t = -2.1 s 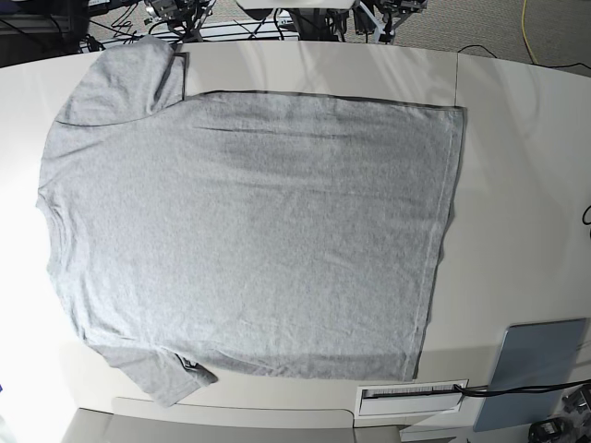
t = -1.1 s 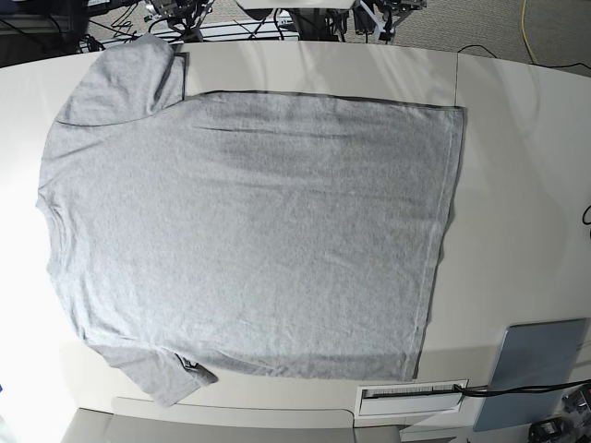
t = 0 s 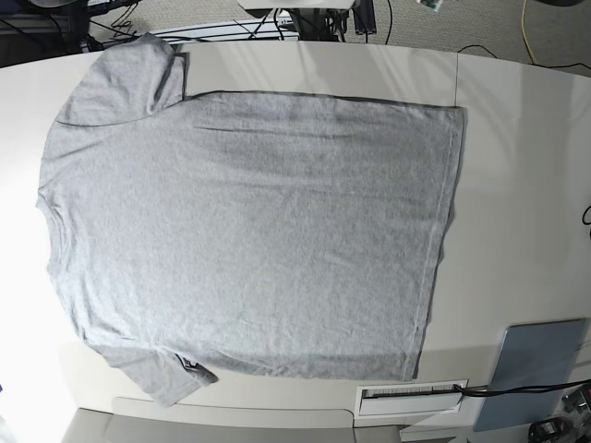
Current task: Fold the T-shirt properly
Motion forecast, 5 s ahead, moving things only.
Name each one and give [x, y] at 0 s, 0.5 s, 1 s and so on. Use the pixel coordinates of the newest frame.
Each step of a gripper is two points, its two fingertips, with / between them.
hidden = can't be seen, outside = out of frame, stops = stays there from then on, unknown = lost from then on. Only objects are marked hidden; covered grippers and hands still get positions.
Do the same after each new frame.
robot's left gripper: [432, 10]/outside [438, 100]/[425, 84] [453, 135]/[440, 120] [446, 135]/[437, 121] [439, 124]/[438, 122] stops
robot's right gripper: outside [69, 44]/[55, 54] [69, 47]/[54, 56] [60, 53]/[47, 63] [65, 43]/[45, 65] [48, 79]/[35, 103] [76, 74]/[64, 98] [90, 83]/[81, 108] [102, 104]/[92, 129] [94, 111]/[84, 135] [91, 111]/[91, 112]

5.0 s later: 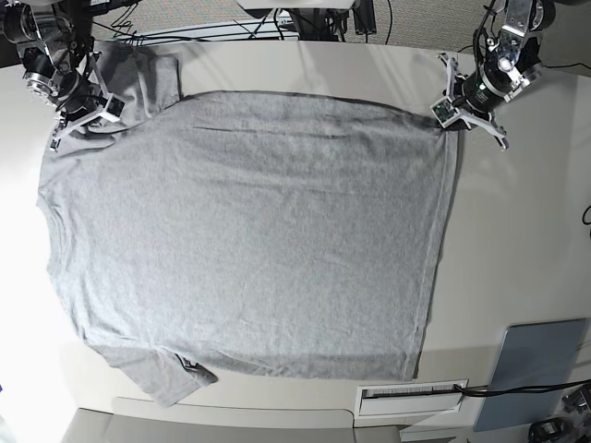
grey T-shirt: [237, 228] [244, 203] [245, 208] [246, 213] [248, 218] [250, 224] [253, 230] [253, 232] [253, 234] [253, 233] [252, 229]
robot's left gripper: [437, 122]/[436, 121] [448, 83]/[447, 82] [455, 55]/[454, 54] [465, 92]/[463, 91] [473, 141]/[472, 140] [465, 173]/[464, 172] [467, 183]/[465, 182] [468, 187]/[466, 186] [469, 190]/[467, 189] [486, 195]/[466, 184] [457, 167]/[457, 167]
robot's right gripper: [91, 111]/[91, 112] [77, 86]/[76, 87] [60, 59]/[59, 61] [57, 86]/[56, 87] [55, 143]/[54, 144] [68, 187]/[66, 188] [70, 194]/[69, 195] [69, 196]/[68, 197] [68, 205]/[67, 206] [74, 196]/[57, 210] [75, 183]/[75, 183]

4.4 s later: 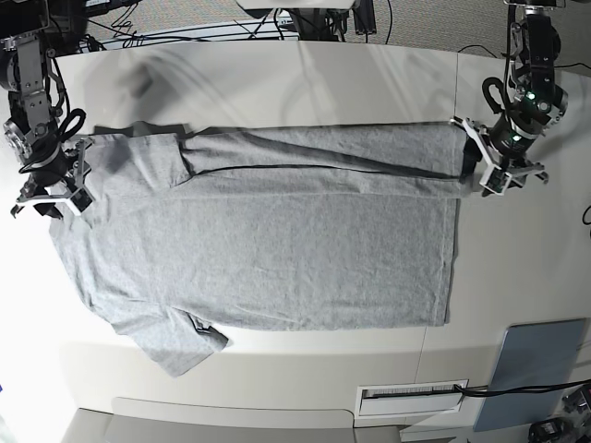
grey T-shirt: [253, 234] [252, 230] [252, 226] [247, 209] [235, 170] [248, 158] [256, 157] stops
robot's left gripper: [485, 197]/[465, 186] [466, 172]/[466, 172] [442, 165]/[441, 165] [440, 115]/[439, 115] [434, 73]/[434, 73] [454, 91]/[453, 91] [472, 167]/[448, 161] [473, 227]/[454, 229] [473, 249]/[454, 251] [449, 249]/[430, 248] [442, 247]/[440, 247]
robot's right gripper: [74, 195]/[58, 210] [67, 192]/[67, 192] [83, 161]/[83, 162] [79, 131]/[79, 131] [61, 82]/[61, 82] [45, 122]/[45, 122] [58, 157]/[35, 167] [59, 168]/[36, 175] stops

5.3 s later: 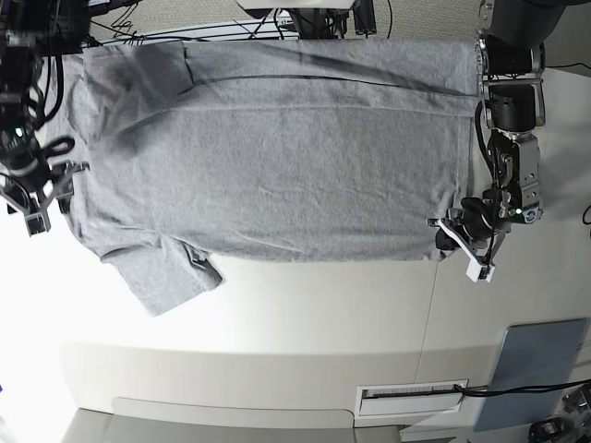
grey T-shirt: [255, 157] [255, 157] [255, 157] [254, 158] [257, 161] [259, 153] [258, 131] [254, 124] stops
robot's left gripper: [442, 246]/[440, 246] [439, 245]/[437, 245] [439, 245]/[437, 245] [439, 245]/[437, 245] [439, 263]/[437, 263] [440, 231]/[438, 231] [454, 182]/[452, 181] [452, 150]/[450, 150] [452, 150]/[450, 150] [464, 151]/[441, 146] [463, 140]/[442, 138]
robot's right gripper: [72, 204]/[49, 211] [116, 268]/[95, 274] [134, 262]/[114, 265] [127, 260]/[126, 260] [103, 282]/[102, 282] [79, 250]/[78, 250] [60, 184]/[59, 184] [60, 130]/[59, 130] [63, 117]/[61, 118] [77, 133]/[62, 140] [89, 147]/[74, 153]

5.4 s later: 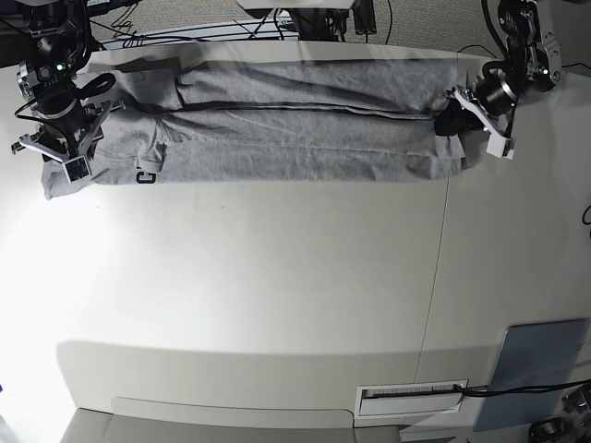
grey T-shirt: [256, 123] [303, 130] [272, 129] [250, 129] [229, 129] [227, 128] stops
robot's left gripper: [445, 135]/[441, 135] [491, 158]/[485, 157] [371, 148]/[365, 146] [279, 151]/[273, 149] [249, 165]/[243, 163] [246, 152]/[241, 150] [216, 152]/[191, 134] [247, 188]/[221, 169] [324, 178]/[296, 157] [337, 159]/[309, 138] [339, 158]/[310, 138]
robot's right gripper: [90, 148]/[75, 154] [91, 150]/[76, 156] [91, 152]/[76, 157] [91, 151]/[76, 157] [91, 151]/[76, 157] [91, 151]/[76, 157] [92, 156]/[77, 162] [98, 148]/[70, 160] [80, 133]/[54, 136] [112, 128]/[92, 127] [113, 129]/[94, 128]

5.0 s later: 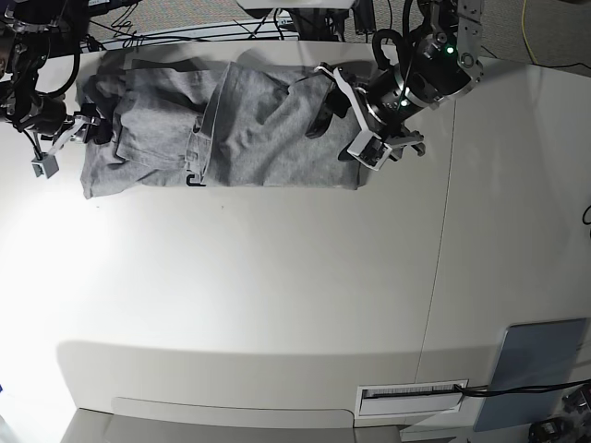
grey T-shirt: [223, 127] [223, 127] [225, 127] [219, 128] [202, 130] [197, 132] [242, 130] [286, 128] [321, 114] [332, 112] [335, 113]
robot's left gripper: [339, 158]/[310, 138] [339, 158]/[310, 137] [338, 153]/[310, 133] [343, 155]/[315, 134] [343, 155]/[315, 134] [345, 149]/[316, 129] [345, 144]/[316, 124] [347, 138]/[319, 118] [396, 151]/[366, 136] [452, 156]/[422, 147] [474, 157]/[444, 150]
robot's right gripper: [113, 129]/[94, 128] [106, 138]/[87, 138] [120, 134]/[100, 131] [138, 133]/[121, 130] [152, 133]/[144, 132] [98, 151]/[95, 151] [188, 163]/[183, 164] [280, 145]/[275, 148] [345, 111]/[336, 119] [377, 77]/[362, 106] [370, 87]/[353, 119]

